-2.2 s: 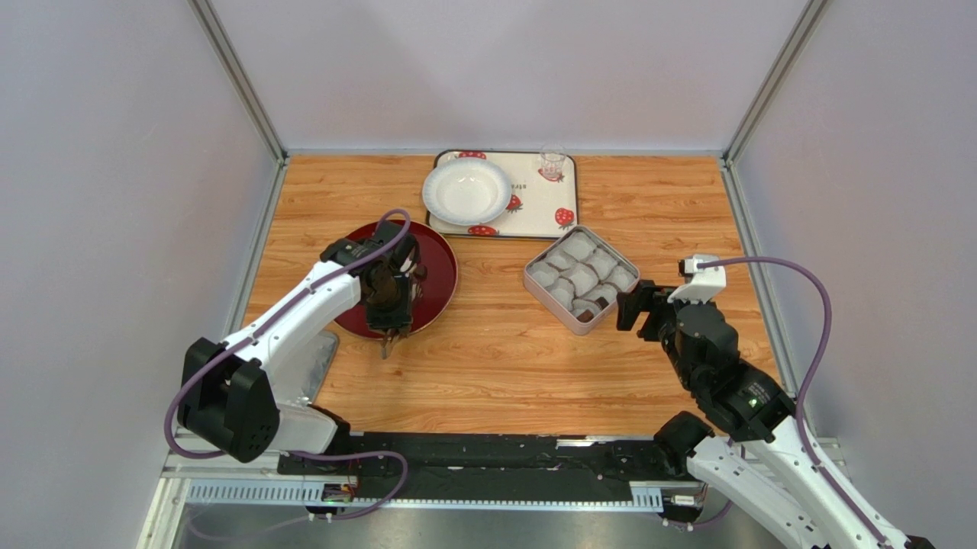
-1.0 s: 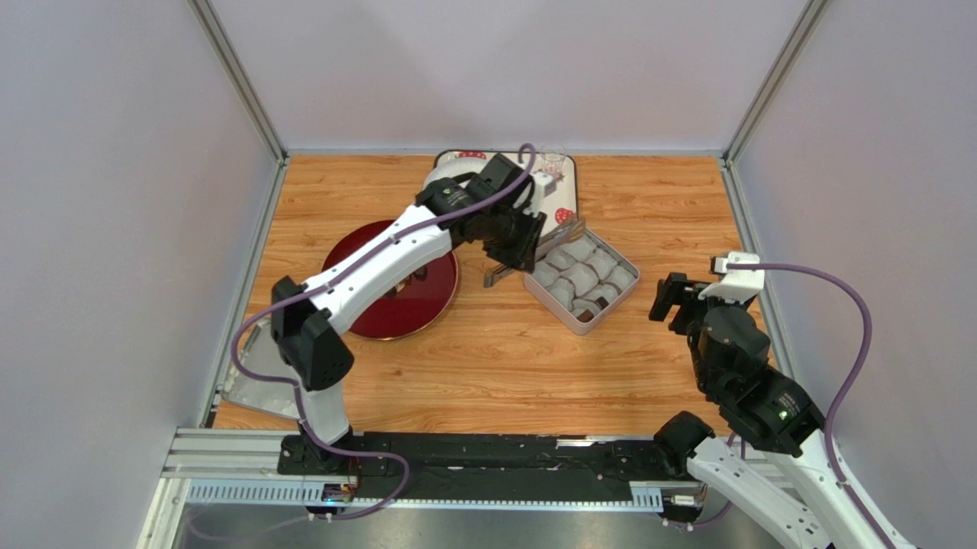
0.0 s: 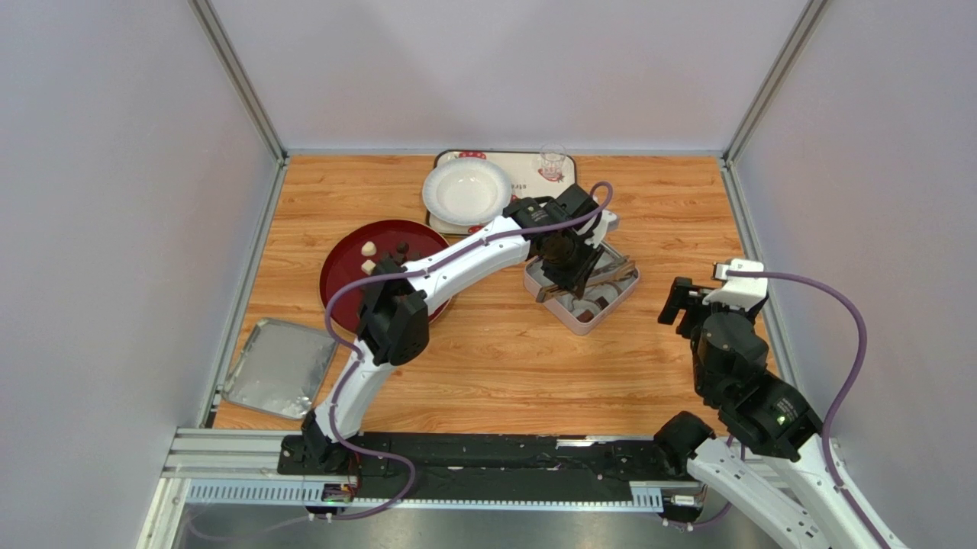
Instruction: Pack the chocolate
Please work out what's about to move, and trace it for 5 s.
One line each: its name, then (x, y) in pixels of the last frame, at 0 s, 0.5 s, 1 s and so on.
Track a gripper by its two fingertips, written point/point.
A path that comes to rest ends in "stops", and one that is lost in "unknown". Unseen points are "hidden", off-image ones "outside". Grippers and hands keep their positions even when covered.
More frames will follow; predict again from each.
metal tongs: (588, 282) (589, 284) (589, 281) (586, 260) (520, 247) (416, 267) (355, 293) (353, 295) (354, 297) (354, 301) (353, 306)
dark chocolate piece: (630, 268) (630, 273) (605, 300) stops
robot's left gripper: (573, 293)/(582, 298) (573, 293)/(583, 299) (572, 291)/(584, 299) (574, 278)/(583, 284) (519, 258)/(528, 263) (398, 286)/(412, 287) (349, 316)/(366, 312) (345, 319)/(364, 315) (350, 320)/(366, 316) (351, 326)/(366, 322) (353, 331)/(365, 328)
robot's right gripper: (676, 285)/(721, 292) (676, 285)/(722, 293) (674, 286)/(720, 292) (673, 286)/(719, 292) (670, 286)/(715, 291) (661, 287)/(705, 290) stops

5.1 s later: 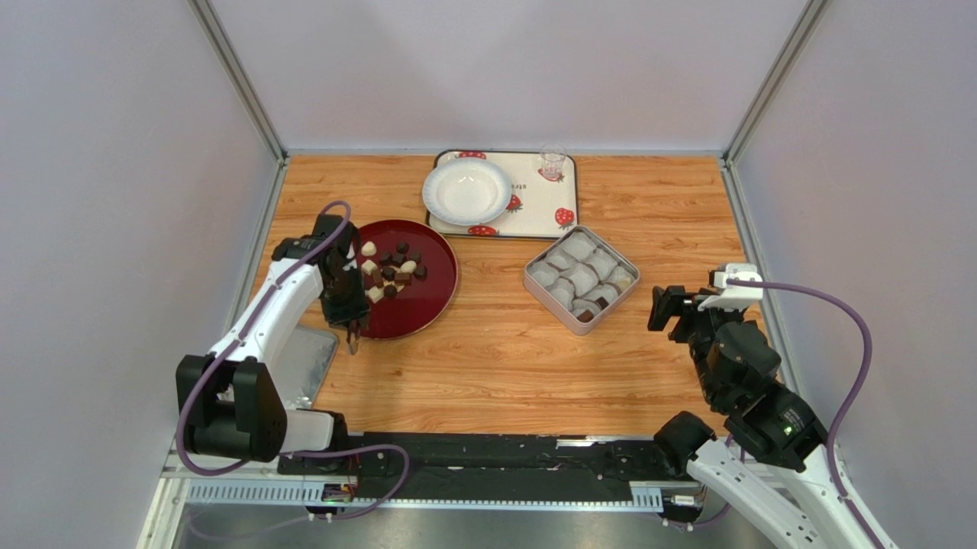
metal tongs: (353, 307) (360, 283) (428, 240) (542, 247) (567, 267) (569, 276) (569, 267) (557, 245) (480, 260) (412, 289) (373, 298)
dark chocolate piece: hidden hidden (455, 195) (581, 214) (604, 246) (603, 265) stops
robot's left gripper: (353, 330)/(364, 327) (354, 305)/(364, 302) (427, 257)/(437, 258) (533, 263)/(543, 267) (557, 281)/(567, 286) (560, 283)/(570, 288) (560, 281)/(573, 288) (547, 255)/(561, 262) (462, 275)/(476, 278) (402, 312)/(417, 311) (365, 326)/(379, 323)

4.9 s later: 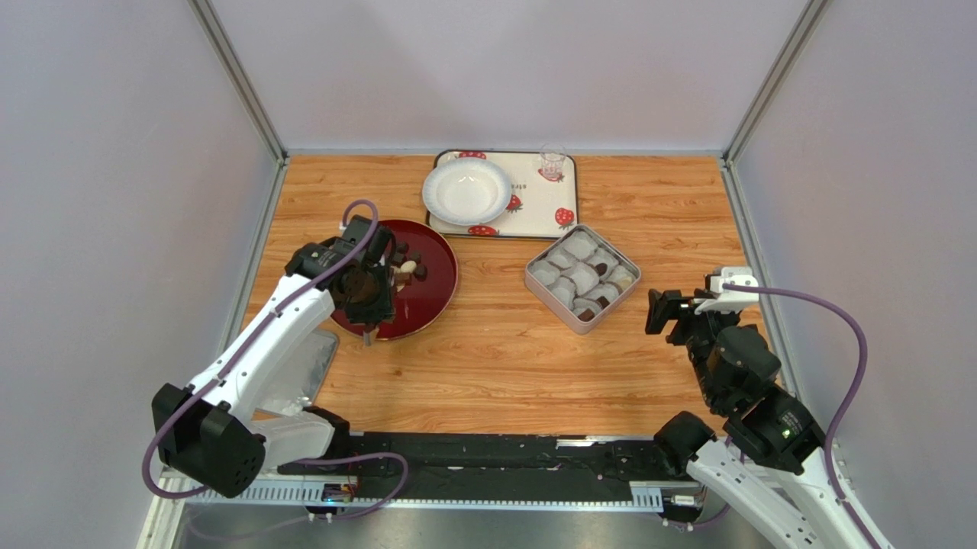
metal tongs: (376, 297) (363, 300) (366, 305) (366, 309) (362, 311) (373, 298) (462, 260) (540, 245) (552, 252) stops
white chocolate piece: hidden (374, 294) hidden hidden hidden (386, 268) (493, 230) (578, 222) (587, 234) (583, 242) (582, 248)
robot's left gripper: (374, 322)/(388, 319) (356, 329)/(373, 325) (360, 332)/(377, 328) (361, 335)/(376, 332) (358, 338)/(369, 335) (372, 315)/(383, 312) (453, 274)/(463, 276) (532, 256)/(542, 259) (541, 264)/(549, 268) stops

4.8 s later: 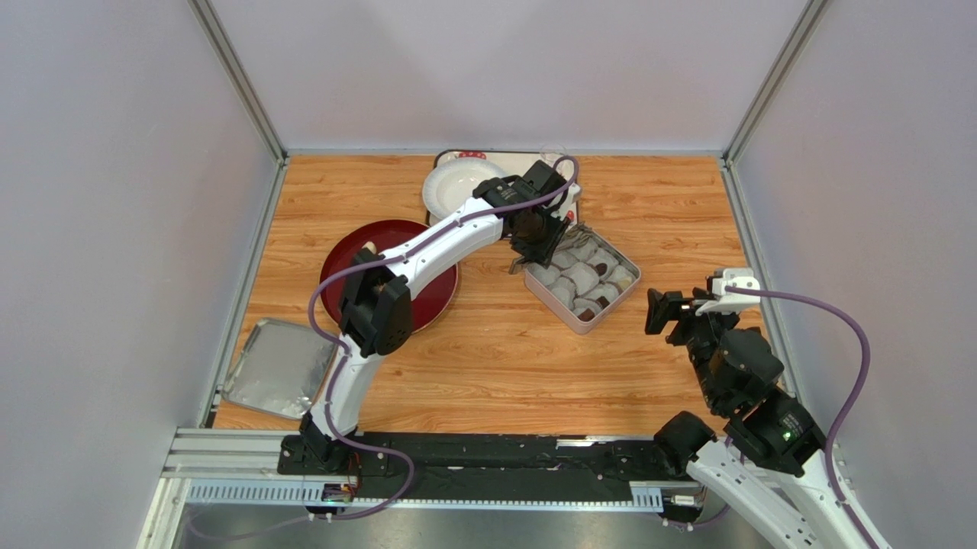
metal tongs: (551, 253) (548, 247) (520, 244) (449, 263) (390, 300) (377, 305) (378, 311) (381, 314) (418, 293) (491, 272) (542, 278)
dark chocolate piece: hidden hidden hidden (388, 274) hidden hidden hidden (392, 274) (442, 256) (527, 240) (583, 254)
robot's left gripper: (539, 261)/(549, 266) (539, 259)/(551, 265) (523, 245)/(533, 249) (438, 279)/(450, 280) (382, 319)/(394, 318) (372, 329)/(388, 326) (373, 334)/(388, 332) (376, 335)/(388, 333) (404, 314)/(415, 314) (483, 285)/(493, 288) (539, 288)/(547, 293)

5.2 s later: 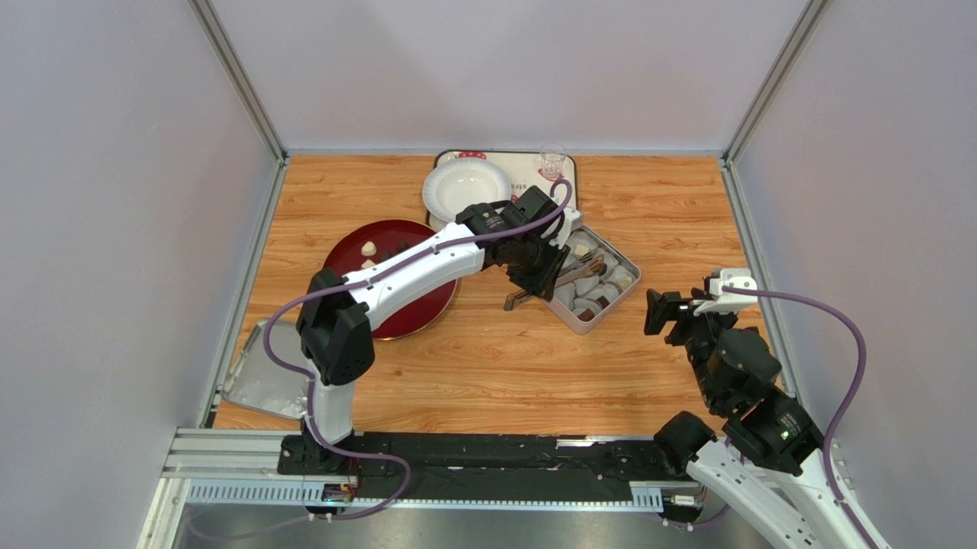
metal tongs: (556, 284) (551, 287) (550, 287) (551, 288) (551, 287) (550, 285) (548, 276) (483, 245) (411, 280) (394, 292) (400, 288)
dark chocolate piece: (598, 262) (592, 270) (588, 273) (586, 276) (582, 282) stops
robot's left gripper: (542, 294)/(551, 299) (541, 296)/(549, 301) (537, 295)/(545, 301) (539, 296)/(548, 302) (535, 297)/(546, 304) (534, 296)/(546, 305) (535, 289)/(548, 298) (467, 256)/(483, 261) (396, 293)/(414, 294) (377, 308)/(399, 307) (391, 309)/(409, 308)
robot's right gripper: (650, 291)/(693, 289) (664, 288)/(709, 292) (660, 288)/(705, 292) (658, 289)/(702, 292) (657, 289)/(701, 292) (651, 290)/(694, 291) (643, 292)/(685, 291) (631, 295)/(672, 291) (618, 300)/(658, 292) (608, 303)/(647, 295) (607, 298)/(646, 292)

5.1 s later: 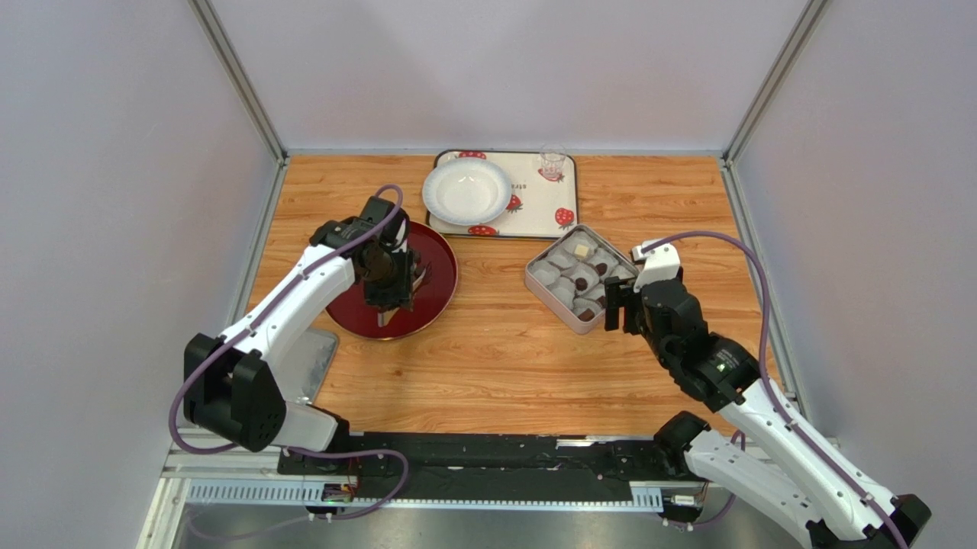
metal tongs: (401, 287) (401, 285) (411, 280) (433, 263) (511, 257) (528, 267) (530, 269) (532, 268) (533, 265) stops
dark chocolate piece: (420, 273) (420, 273) (429, 256) (457, 228) (545, 227) (562, 244) (562, 251) (563, 255) stops
robot's left gripper: (392, 309)/(410, 308) (393, 309)/(410, 308) (399, 307)/(407, 307) (429, 279)/(436, 279) (505, 270)/(512, 273) (520, 281)/(526, 283) (520, 283)/(529, 286) (519, 282)/(530, 286) (522, 274)/(533, 278) stops
robot's right gripper: (608, 298)/(646, 291) (610, 297)/(648, 291) (614, 293)/(652, 288) (620, 291)/(660, 287) (626, 289)/(665, 286) stops

